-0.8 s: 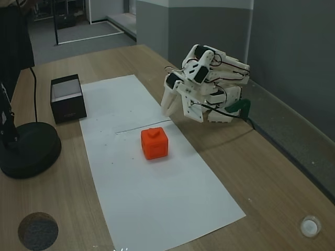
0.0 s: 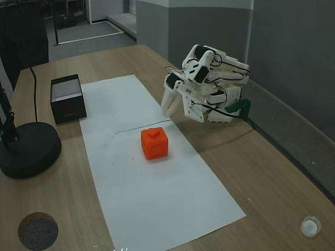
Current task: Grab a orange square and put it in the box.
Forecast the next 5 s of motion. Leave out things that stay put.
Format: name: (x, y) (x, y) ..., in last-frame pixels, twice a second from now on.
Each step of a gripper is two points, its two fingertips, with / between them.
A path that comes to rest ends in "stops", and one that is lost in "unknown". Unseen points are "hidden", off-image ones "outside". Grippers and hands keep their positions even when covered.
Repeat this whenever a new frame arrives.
orange cube: (154, 143) (154, 143) (154, 143) (154, 143) (154, 143) (154, 143) (156, 143) (139, 121) (94, 63) (81, 40) (69, 68)
white robot gripper: (163, 114)/(166, 116) (157, 107)/(168, 110) (151, 101)/(169, 104) (145, 99)/(170, 102) (141, 117)/(169, 114) (137, 135)/(169, 127) (141, 143)/(168, 135) (127, 121)/(148, 119) (85, 55)/(102, 62) (72, 33)/(89, 41) (63, 59)/(76, 70)

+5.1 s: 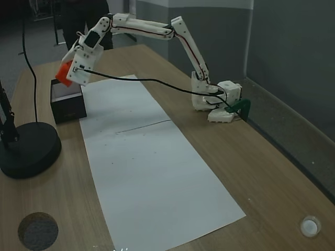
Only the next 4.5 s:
orange cube: (67, 74) (68, 76) (62, 100) (66, 102) stops
black open box: (68, 99) (68, 99) (60, 100) stops
white robot gripper: (61, 64)/(74, 75) (61, 67)/(74, 78) (60, 65)/(74, 76) (87, 46)/(91, 50) (119, 37)/(122, 40) (154, 36)/(155, 40) (161, 57)/(162, 60) (160, 86)/(162, 89) (160, 107)/(163, 109) (162, 111)/(165, 113)

